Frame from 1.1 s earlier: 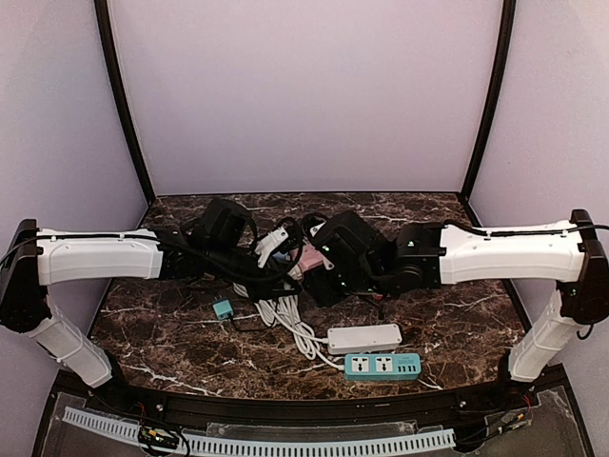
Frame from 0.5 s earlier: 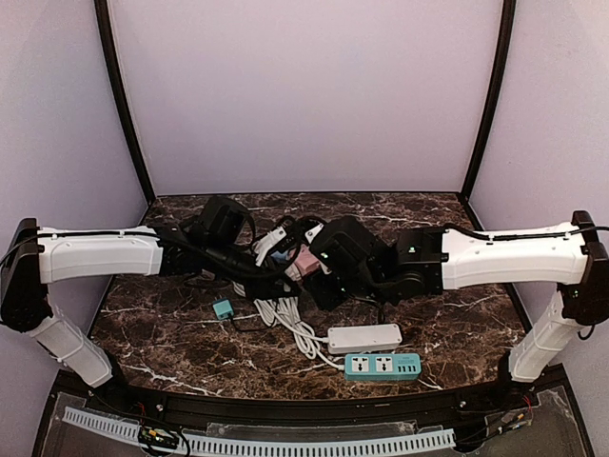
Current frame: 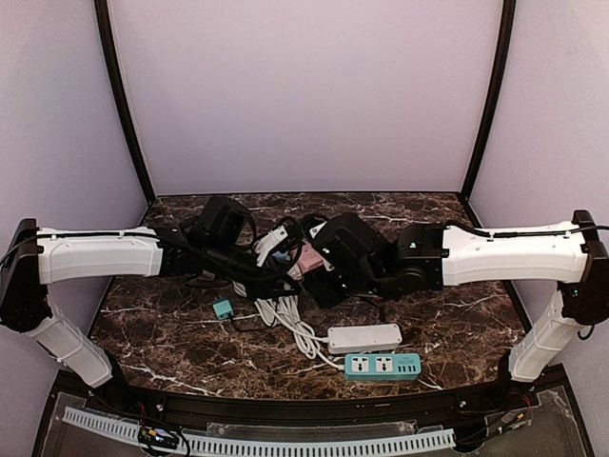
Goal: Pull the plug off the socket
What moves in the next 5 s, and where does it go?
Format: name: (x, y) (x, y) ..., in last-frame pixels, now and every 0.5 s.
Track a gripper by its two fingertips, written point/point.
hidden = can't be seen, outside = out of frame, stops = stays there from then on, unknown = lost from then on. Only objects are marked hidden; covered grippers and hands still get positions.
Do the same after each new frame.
pink cube socket: (309, 262) (313, 259) (309, 261) (305, 263) (309, 259) (312, 255) (310, 256) (307, 259) (314, 254) (333, 243) (355, 244)
robot's left gripper: (297, 286)/(298, 289) (298, 281)/(300, 285) (299, 282)/(301, 286) (293, 286)/(294, 290) (293, 284)/(294, 288) (295, 278)/(296, 281) (292, 281)/(294, 285) (286, 286)/(287, 290) (288, 280)/(289, 284) (285, 278)/(286, 281) (266, 290)/(270, 294)
robot's right gripper: (308, 284)/(331, 271) (309, 282)/(333, 272) (310, 284)/(333, 272) (306, 285)/(329, 270) (306, 283)/(331, 269) (307, 277)/(332, 266) (305, 281)/(330, 267) (304, 284)/(328, 270) (304, 277)/(329, 267) (316, 265)/(341, 258) (352, 263)/(376, 259)

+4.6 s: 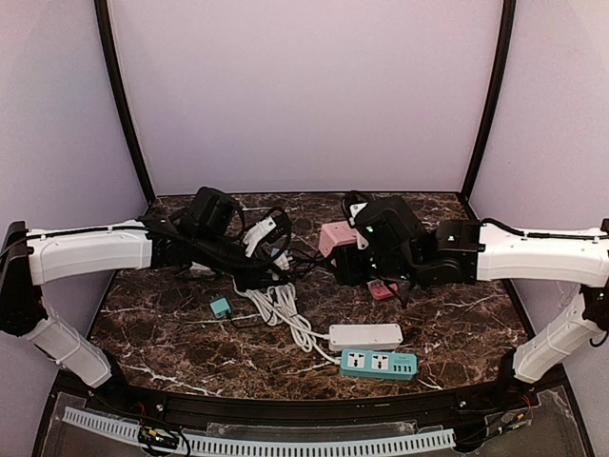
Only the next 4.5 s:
pink cube socket: (338, 240) (361, 246) (367, 252) (351, 265) (340, 279) (338, 285) (338, 289) stops
robot's left gripper: (284, 276)/(286, 279) (261, 296)/(269, 303) (241, 279)/(265, 293) (197, 223)/(228, 234) (173, 224)/(204, 231) (170, 220)/(202, 226) (168, 219)/(200, 225) (161, 227)/(195, 227) (134, 237)/(165, 230) (129, 249)/(160, 246)
robot's right gripper: (329, 260)/(353, 255) (352, 264)/(375, 259) (358, 269)/(381, 264) (345, 282)/(368, 276) (334, 296)/(355, 289) (327, 297)/(348, 290) (323, 302)/(355, 291) (326, 276)/(362, 265) (402, 235)/(433, 234) (446, 238)/(476, 239)

